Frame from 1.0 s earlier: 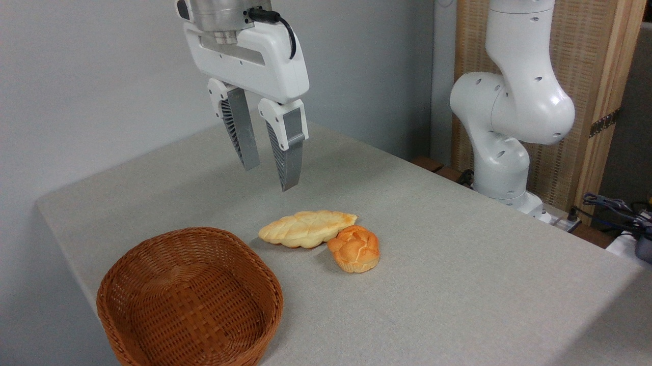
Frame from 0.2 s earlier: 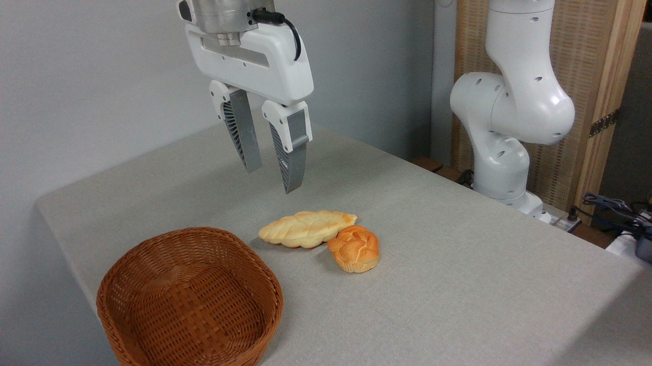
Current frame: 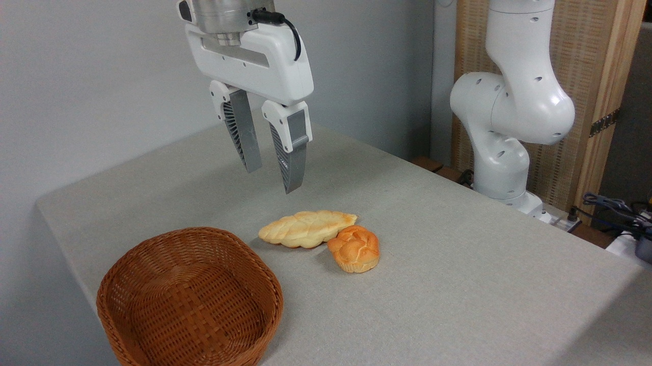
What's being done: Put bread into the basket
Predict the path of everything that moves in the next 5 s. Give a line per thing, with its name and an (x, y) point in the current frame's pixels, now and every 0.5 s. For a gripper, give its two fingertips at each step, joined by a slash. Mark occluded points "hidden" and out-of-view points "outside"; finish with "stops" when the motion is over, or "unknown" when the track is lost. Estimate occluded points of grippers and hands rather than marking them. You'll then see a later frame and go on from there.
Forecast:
long pale braided bread: (307, 229) (307, 229) (307, 229) (307, 229) (307, 229) (307, 229) (307, 229) (306, 229) (306, 229) (307, 224) (283, 208)
white gripper with grey fingers: (293, 190)/(255, 170) (294, 190)/(255, 170) (294, 190)/(256, 170) (300, 196)/(270, 174) (307, 203)/(287, 179) (314, 215)/(300, 190) (314, 232)/(303, 207) (309, 241)/(300, 219) (308, 241)/(301, 226) (307, 234)/(303, 224) (286, 216)/(279, 207)

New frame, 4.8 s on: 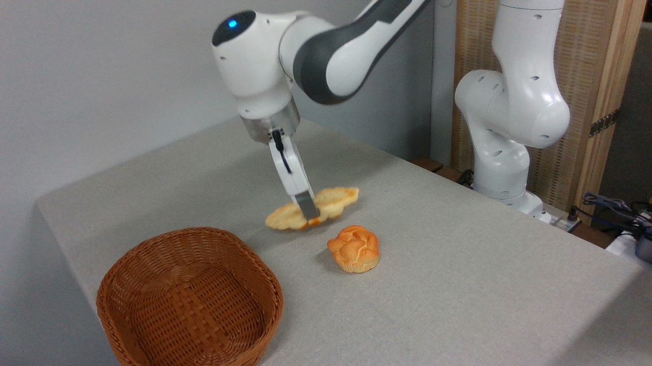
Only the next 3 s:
long pale braided bread: (312, 209) (239, 207) (181, 244) (186, 290) (189, 306) stops
white gripper with grey fingers: (313, 217)/(308, 208) (245, 215)/(237, 206) (191, 254)/(179, 240) (185, 271)/(165, 241) (191, 242)/(168, 203) (237, 216)/(209, 187) (271, 202)/(239, 181)

